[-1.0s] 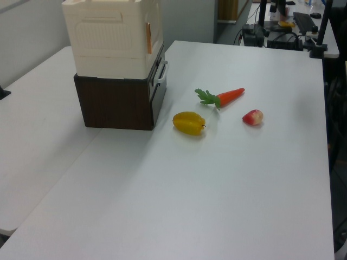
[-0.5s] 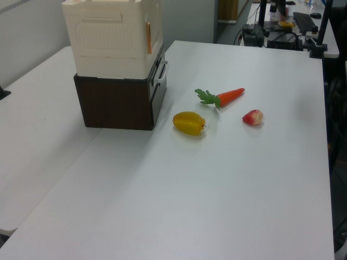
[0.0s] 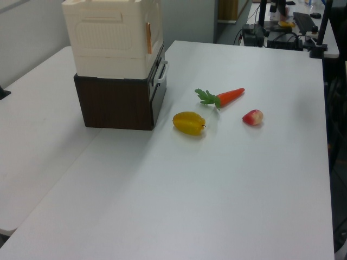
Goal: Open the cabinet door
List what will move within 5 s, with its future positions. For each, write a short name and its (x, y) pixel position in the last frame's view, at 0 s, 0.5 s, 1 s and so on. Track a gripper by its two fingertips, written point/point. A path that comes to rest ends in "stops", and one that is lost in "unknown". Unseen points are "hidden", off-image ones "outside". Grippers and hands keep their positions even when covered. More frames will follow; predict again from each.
gripper: (282, 5)/(273, 12) (281, 5)/(272, 13) (273, 6)/(265, 13) (258, 15)/(252, 23) (230, 25)/(227, 35) (203, 23)/(195, 30) (176, 29)/(167, 37) (152, 35)/(145, 42) (145, 37)/(143, 39) (146, 38)/(144, 39) (160, 38)/(158, 40)

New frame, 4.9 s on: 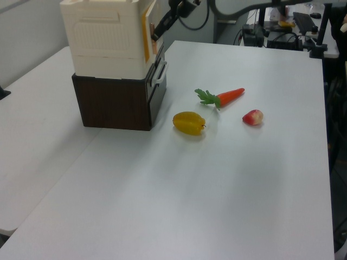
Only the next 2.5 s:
cream cabinet door: (155, 28) (168, 27) (183, 23) (189, 19) (193, 17) (193, 15)
gripper: (156, 39)/(154, 40) (178, 37)/(177, 39) (224, 34)/(221, 39) (246, 29)/(241, 37) (251, 28)/(245, 37) (253, 27)/(246, 36)

